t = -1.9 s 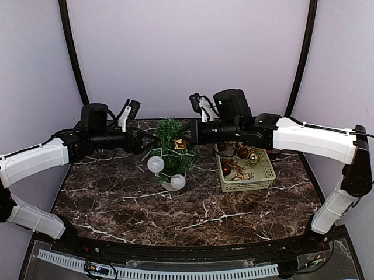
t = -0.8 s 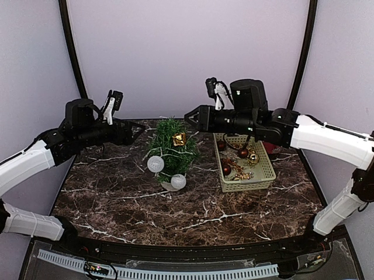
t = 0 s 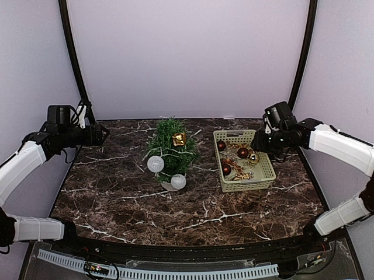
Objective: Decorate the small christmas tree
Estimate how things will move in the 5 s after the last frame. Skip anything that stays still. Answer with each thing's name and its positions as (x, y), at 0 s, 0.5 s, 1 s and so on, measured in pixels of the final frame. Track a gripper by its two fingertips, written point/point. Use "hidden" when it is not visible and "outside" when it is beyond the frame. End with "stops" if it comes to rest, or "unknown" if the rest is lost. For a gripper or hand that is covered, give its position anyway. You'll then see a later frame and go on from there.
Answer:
robot's left gripper: (92, 132)/(109, 132) (88, 134)/(106, 136) (88, 134)/(106, 137) (88, 135)/(106, 138) (88, 135)/(106, 138) (88, 135)/(106, 138) (88, 136)/(106, 138) (88, 136)/(106, 138) (88, 136)/(106, 139) (92, 133)/(109, 134) (137, 111)/(152, 110)
robot's right gripper: (252, 145)/(263, 147) (246, 153)/(256, 154) (238, 150)/(250, 150) (243, 155)/(252, 155) (233, 159)/(240, 159) (232, 162)/(237, 162) (230, 160)/(239, 160) (231, 155)/(237, 155) (230, 161)/(234, 161) (233, 154)/(236, 154) (237, 136)/(238, 136)

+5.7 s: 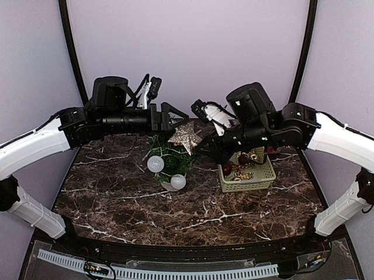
glittery silver star: (185, 136) (185, 136) (184, 128) (182, 119) (181, 111) (182, 108) (184, 106) (185, 104) (192, 112) (195, 119) (186, 116)
robot's left gripper: (175, 124)/(188, 119) (175, 124)/(182, 120) (176, 126)/(178, 125) (174, 122)/(174, 122) (167, 103)/(167, 103) (159, 97)/(159, 97) (157, 98)/(157, 98) (157, 107)/(160, 104) (148, 128)/(159, 122) (154, 131)/(166, 126) (158, 136)/(169, 132)
robot's right gripper: (197, 149)/(198, 148) (197, 149)/(198, 148) (197, 148)/(198, 147) (199, 143)/(216, 133) (188, 114)/(194, 116) (191, 108)/(191, 110) (187, 114)/(187, 115) (196, 112)/(197, 112) (218, 112)/(220, 113) (204, 116)/(206, 116) (194, 117)/(196, 117)

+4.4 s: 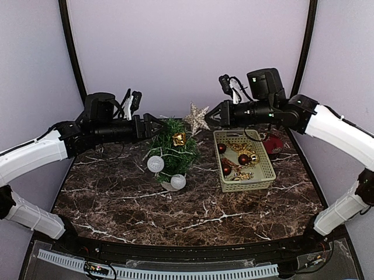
glittery silver star: (196, 119) (186, 116) (185, 121) (183, 128) stops
copper ribbon bow: (231, 164) (231, 164) (231, 164) (231, 164) (231, 164) (231, 164) (231, 164) (231, 164) (231, 164) (231, 165) (230, 172)
robot's left gripper: (154, 131)/(166, 126) (157, 135)/(169, 131) (160, 138)/(170, 134) (160, 137)/(170, 134) (156, 134)/(168, 131) (139, 129)/(154, 125) (100, 142)/(114, 137) (90, 142)/(105, 140) stops
robot's right gripper: (206, 118)/(208, 118) (195, 116)/(196, 116) (191, 122)/(193, 122) (185, 130)/(187, 130) (185, 130)/(196, 128) (203, 113)/(218, 112) (240, 141)/(252, 142) (243, 146)/(251, 146) (243, 145)/(248, 145) (240, 146)/(244, 146) (227, 146)/(232, 147)

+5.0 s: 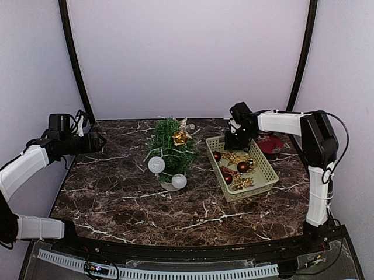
gold berry sprig: (246, 182) (246, 182) (246, 182) (246, 182) (246, 182) (246, 182) (246, 182) (246, 181) (247, 161) (224, 135) (176, 123)
robot's right gripper: (226, 148)/(231, 148) (247, 152)/(257, 152) (249, 174)/(257, 174) (246, 181)/(252, 181) (249, 182)/(254, 181) (248, 180)/(256, 180) (249, 181)/(253, 180) (251, 180)/(251, 180) (252, 162)/(252, 162) (227, 136)/(227, 136) (174, 119)/(174, 119)

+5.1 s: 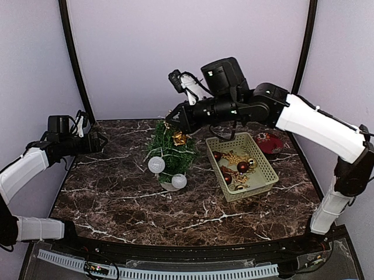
gold berry sprig: (168, 121) (164, 133) hidden hidden (165, 134) stops
copper ribbon bow: (230, 172) (230, 172) (230, 172) (230, 172) (230, 172) (230, 172) (230, 172) (230, 172) (235, 167) (243, 135) (216, 142)
robot's right gripper: (167, 120)/(167, 120) (164, 128)/(164, 128) (164, 138)/(164, 138) (161, 134)/(166, 131) (178, 114)/(192, 110) (238, 138)/(250, 138) (228, 168)/(237, 166) (230, 170)/(233, 169) (235, 164)/(235, 164) (244, 133)/(244, 133) (243, 131)/(243, 131)

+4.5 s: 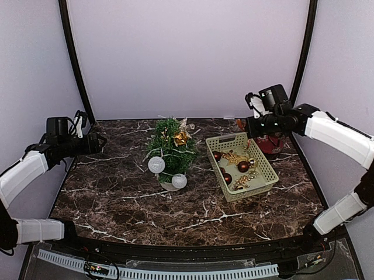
copper ribbon bow: (244, 132) (213, 143) (182, 155) (175, 157) (171, 156) (170, 156) (172, 157) stops
robot's left gripper: (92, 142)/(106, 140) (92, 140)/(106, 139) (92, 140)/(106, 138) (92, 140)/(106, 138) (92, 139)/(106, 137) (92, 138)/(106, 136) (93, 138)/(106, 136) (94, 139)/(107, 138) (122, 164)/(133, 161) (136, 178)/(144, 171) (144, 180)/(151, 174)
robot's right gripper: (246, 128)/(246, 128) (235, 134)/(235, 134) (184, 154)/(184, 154) (175, 153)/(175, 152) (172, 153)/(172, 153) (171, 154)/(171, 154) (174, 145)/(181, 141) (190, 142)/(202, 136) (215, 143)/(227, 143) (203, 150)/(214, 151) (199, 151)/(208, 153)

